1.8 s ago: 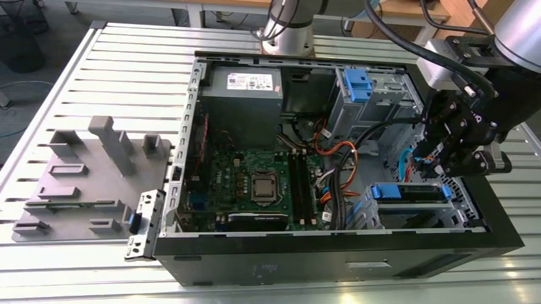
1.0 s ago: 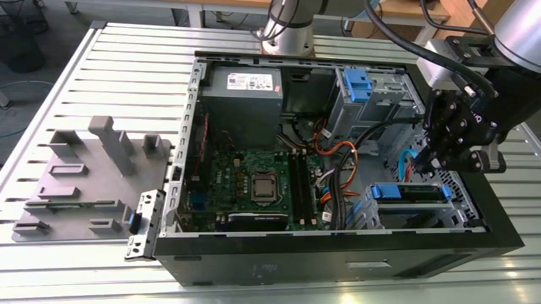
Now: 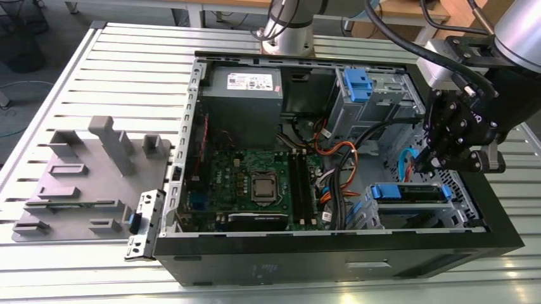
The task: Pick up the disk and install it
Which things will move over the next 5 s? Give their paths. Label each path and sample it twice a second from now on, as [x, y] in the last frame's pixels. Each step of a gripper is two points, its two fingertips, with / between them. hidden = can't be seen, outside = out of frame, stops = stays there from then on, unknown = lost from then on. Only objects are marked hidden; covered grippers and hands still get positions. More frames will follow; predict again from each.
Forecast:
gripper: [424, 163]/[426, 166] [425, 164]/[426, 168] [425, 166]/[426, 170] [425, 167]/[426, 171] [426, 169]/[427, 173] [426, 172]/[428, 176] [426, 173]/[428, 177] [424, 174]/[426, 178] stops

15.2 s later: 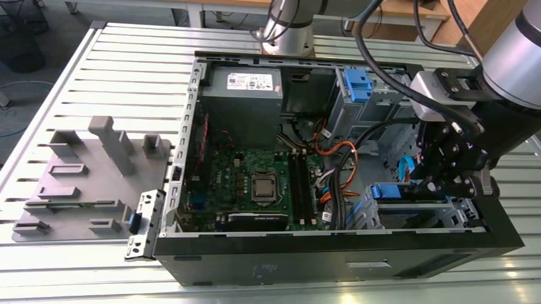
gripper: [418, 177]/[424, 189] [421, 174]/[427, 186] [424, 171]/[430, 184] [425, 170]/[431, 183] [425, 170]/[431, 182] [427, 170]/[432, 182] [430, 170]/[436, 182] [432, 170]/[437, 182] [433, 169]/[438, 181] stops

